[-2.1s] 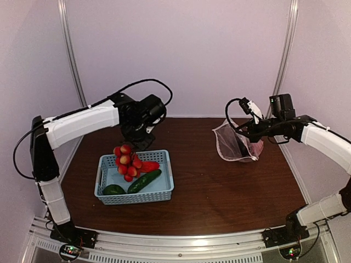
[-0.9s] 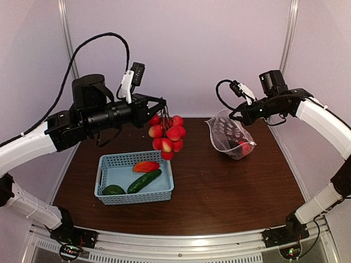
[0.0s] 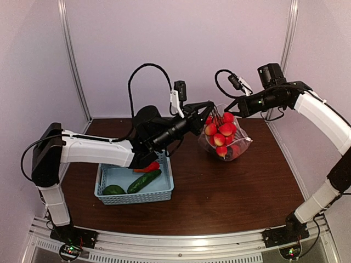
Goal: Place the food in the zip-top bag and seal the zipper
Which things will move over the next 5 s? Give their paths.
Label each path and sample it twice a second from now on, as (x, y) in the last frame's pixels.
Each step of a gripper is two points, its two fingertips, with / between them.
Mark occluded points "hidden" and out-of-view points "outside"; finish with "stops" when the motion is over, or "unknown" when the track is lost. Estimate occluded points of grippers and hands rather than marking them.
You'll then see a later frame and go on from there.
red lychee bunch: (220, 132) (218, 127) (218, 117) (229, 125) (238, 132) (237, 135) (223, 151) (220, 154) (218, 157) (216, 158) (224, 156)
clear zip-top bag: (225, 136) (222, 137) (222, 139) (228, 137) (233, 135) (230, 137) (226, 142) (223, 140) (220, 141) (220, 142) (228, 145)
robot's left gripper: (212, 104)/(212, 104) (210, 99)/(210, 99) (206, 90)/(207, 89) (220, 101)/(220, 101) (243, 102)/(243, 103) (248, 105)/(249, 105) (240, 108)/(254, 123) (189, 100)/(207, 100) (202, 130)/(209, 129) (194, 149)/(194, 149) (228, 120)/(231, 120)
robot's right gripper: (225, 112)/(226, 112) (226, 110)/(226, 110) (226, 112)/(226, 112) (229, 108)/(229, 108) (231, 102)/(231, 102) (232, 102)/(232, 102) (231, 104)/(232, 104) (230, 106)/(230, 106) (225, 109)/(225, 109) (215, 124)/(215, 124) (248, 92)/(248, 92)

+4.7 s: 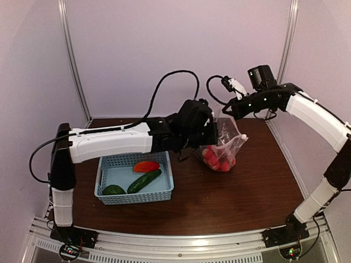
red lychee bunch: (216, 158) (228, 155) (238, 149) (241, 142) (232, 151) (226, 161) stops
green cucumber: (144, 181) (144, 181) (144, 181) (144, 181) (144, 181) (144, 181) (144, 181) (144, 181) (145, 181) (145, 181) (146, 161)
clear zip-top bag: (220, 142) (232, 146) (239, 140) (241, 133) (232, 144) (225, 158) stops
robot's left gripper: (214, 133)/(214, 133) (218, 132)/(230, 132) (197, 145)/(210, 147) (170, 154)/(184, 157) (144, 158)/(161, 163) (133, 163)/(151, 169) (132, 170)/(150, 176) (137, 175)/(148, 182) (141, 176)/(149, 183) (146, 176)/(150, 180) (145, 160)/(150, 164)
robot's right gripper: (225, 110)/(225, 110) (246, 112)/(246, 112) (235, 129)/(235, 129) (240, 108)/(240, 108) (232, 119)/(232, 119) (219, 151)/(219, 150) (219, 154)/(219, 154) stops

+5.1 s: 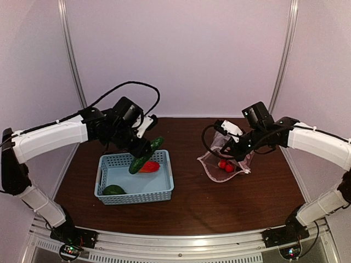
red lychee bunch: (227, 162) (224, 160) (219, 160) (218, 165) (216, 167) (214, 167) (212, 168) (221, 138) (227, 145) (225, 146) (227, 143)
green cucumber: (146, 155) (170, 127) (208, 119) (222, 118) (217, 141) (215, 152) (215, 154) (235, 122) (230, 144) (225, 144) (221, 135)
clear zip-top bag: (225, 158) (225, 154) (221, 151) (221, 152) (219, 150) (218, 148) (217, 148) (226, 121) (231, 138) (226, 139) (228, 131)
robot's left gripper: (145, 148)/(150, 152) (161, 118)/(167, 121) (205, 111)/(211, 115) (217, 116)/(224, 121) (210, 106)/(229, 119) (199, 122)/(211, 122) (207, 142)/(207, 142) (219, 100)/(219, 100) (224, 142)/(224, 142) (213, 144)/(223, 145) (160, 158)/(174, 164)
robot's right gripper: (221, 152)/(221, 152) (222, 137)/(222, 137) (221, 123)/(221, 123) (223, 117)/(223, 117) (224, 116)/(224, 116) (220, 114)/(220, 114) (217, 117)/(217, 116) (244, 92)/(244, 92) (237, 121)/(237, 121) (233, 120)/(233, 120) (250, 92)/(250, 92)

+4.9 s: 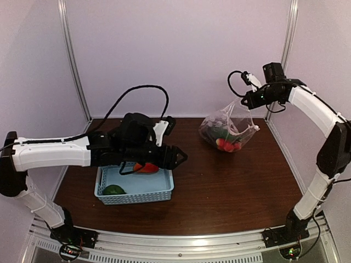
red lychee bunch: (227, 142) (227, 147) (228, 149) (230, 149) (230, 149) (230, 149) (230, 150) (229, 149) (227, 149) (226, 151) (225, 153)
green cucumber: (221, 134) (219, 138) (219, 141) (220, 142) (220, 142) (220, 143) (219, 144) (220, 143) hidden hidden hidden
red-orange mango: (146, 167) (146, 167) (146, 167) (151, 169) (157, 173) (157, 174) (157, 174) (166, 159) (198, 148) (221, 143) (227, 144)
clear zip-top bag: (228, 128) (227, 138) (227, 145) (228, 146) (228, 146) (228, 147) (228, 147) (228, 145) (228, 144) stops
robot's left gripper: (173, 153)/(187, 158) (138, 164)/(153, 170) (126, 164)/(146, 169) (138, 165)/(155, 174) (147, 170)/(158, 178) (151, 170)/(162, 180) (152, 172)/(161, 178) (152, 155)/(160, 160) (196, 146)/(204, 150) (221, 148)/(229, 149) (224, 138)/(238, 133)
robot's right gripper: (243, 103)/(243, 103) (232, 119)/(232, 118) (226, 134)/(226, 134) (229, 133)/(229, 132) (229, 133)/(229, 133) (229, 134)/(229, 134) (229, 134)/(229, 134) (229, 132)/(229, 132) (228, 127)/(228, 127) (227, 122)/(227, 122) (228, 120)/(228, 120)

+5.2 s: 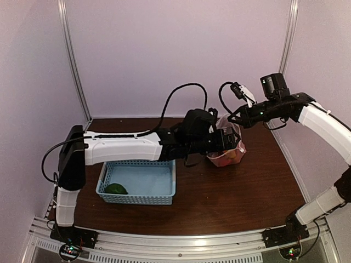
red-orange mango: (228, 147) (225, 146) (224, 148) (225, 145) (225, 144) (222, 143) (219, 143) stops
green avocado: (116, 190) (116, 190) (116, 190) (116, 190) (116, 190) (116, 190) (116, 190) (116, 190) (123, 191) (142, 191) (150, 191)
robot's left gripper: (219, 143)/(240, 138) (218, 142)/(241, 145) (201, 152)/(208, 152) (214, 153)/(214, 153) (224, 115)/(224, 115) (189, 156)/(204, 158) (126, 168)/(149, 172) (104, 182)/(125, 183) (110, 188)/(131, 189) (136, 162)/(157, 164) (147, 176)/(165, 182)
robot's right gripper: (229, 119)/(229, 119) (230, 120)/(230, 119) (228, 126)/(228, 126) (227, 129)/(227, 128) (245, 95)/(245, 95) (232, 129)/(232, 129) stops

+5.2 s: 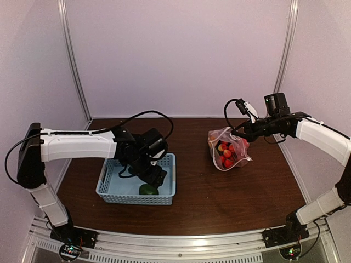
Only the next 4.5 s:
green avocado: (149, 191) (149, 191) (159, 186) (158, 183) (156, 179) (156, 175) (162, 161) (207, 151) (230, 145) (228, 145)
robot's left gripper: (144, 175)/(162, 184) (137, 188)/(157, 191) (145, 190)/(162, 191) (148, 177)/(166, 181) (148, 178)/(166, 179) (148, 176)/(163, 177) (151, 161)/(165, 163) (204, 151)/(216, 157) (227, 147)/(239, 150) (217, 148)/(230, 147)
robot's right gripper: (233, 132)/(233, 132) (232, 132)/(233, 132) (233, 133)/(233, 133) (232, 133)/(233, 133) (232, 133)/(233, 133) (233, 133)/(233, 133) (233, 134)/(233, 134) (235, 119)/(236, 119) (231, 118)/(231, 118) (231, 119)/(231, 119)

